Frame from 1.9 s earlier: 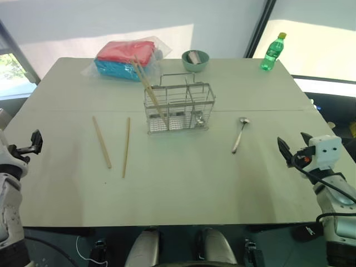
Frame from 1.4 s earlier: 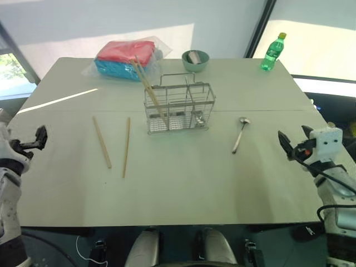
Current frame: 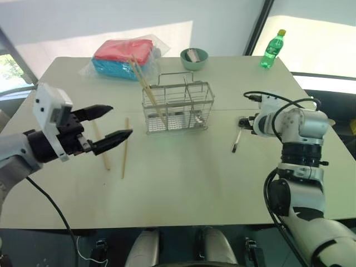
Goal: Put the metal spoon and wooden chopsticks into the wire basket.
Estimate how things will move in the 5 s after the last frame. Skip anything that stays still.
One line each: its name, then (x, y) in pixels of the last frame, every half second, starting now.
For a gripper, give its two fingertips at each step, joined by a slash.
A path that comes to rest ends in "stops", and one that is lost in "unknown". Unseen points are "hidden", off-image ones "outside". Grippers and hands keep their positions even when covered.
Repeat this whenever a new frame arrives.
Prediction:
metal spoon: (239, 134) (236, 133) (236, 132) (255, 88) (229, 47) (197, 60) (186, 107) (189, 108) (193, 109) (196, 110) (198, 110)
wooden chopstick: (101, 144) (98, 145) (97, 146) (95, 147) (94, 147) (94, 147) (94, 147) (97, 144) (100, 143) (101, 142) (102, 141)
wooden chopstick: (125, 148) (123, 149) (122, 149) (119, 150) (118, 151) (118, 151) (118, 151) (121, 149) (124, 147) (126, 147) (128, 146)
left gripper: (132, 131)/(113, 107) (143, 149)/(130, 120) (148, 154)/(138, 122) (144, 131)/(130, 104) (143, 119)/(126, 96) (145, 118)/(127, 95) (141, 113)/(122, 92) (96, 65)/(68, 58) (97, 99)/(74, 96) (101, 117)/(83, 116) (99, 122)/(91, 122)
right gripper: (239, 122)/(252, 121) (233, 122)/(244, 121) (233, 122)/(240, 121) (256, 75)/(261, 74) (229, 32)/(234, 31) (194, 49)/(199, 48) (194, 58)/(220, 50) (222, 49)/(243, 21) (216, 122)/(223, 89) (213, 155)/(214, 119) (212, 152)/(216, 118)

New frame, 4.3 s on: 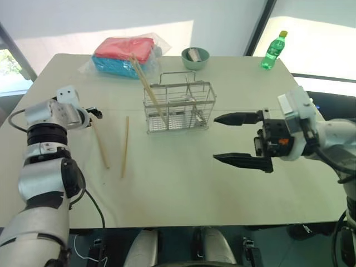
wooden chopstick: (101, 142) (102, 141) (96, 111) (81, 36) (132, 31) (154, 58) (163, 82) stops
left gripper: (102, 115)/(80, 113) (100, 120)/(88, 120) (90, 93)/(84, 93) (67, 15)/(62, 15) (125, 5)/(121, 5) (157, 28)/(151, 28) (168, 43)/(148, 41) (109, 59)/(86, 55) (130, 104)/(107, 101) (138, 119)/(122, 118) (135, 122)/(127, 121)
right gripper: (213, 156)/(214, 120) (212, 153)/(215, 118) (213, 150)/(218, 117) (216, 146)/(223, 115) (217, 147)/(226, 118) (221, 142)/(232, 115) (222, 135)/(235, 110) (217, 132)/(229, 107) (212, 133)/(223, 108) (212, 137)/(223, 112) (213, 142)/(224, 117)

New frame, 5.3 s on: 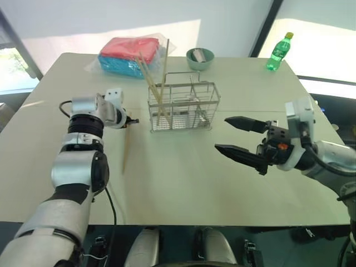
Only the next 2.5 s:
wooden chopstick: (127, 143) (78, 98) (108, 40) (134, 48) (147, 66) (159, 85)
left gripper: (131, 121)/(126, 120) (75, 75)/(70, 74) (96, 12)/(91, 12) (121, 6)/(112, 5) (134, 16)/(117, 13) (146, 26)/(121, 22)
right gripper: (215, 146)/(224, 120) (212, 142)/(221, 116) (217, 136)/(227, 111) (219, 135)/(230, 111) (219, 135)/(231, 111) (220, 135)/(233, 111)

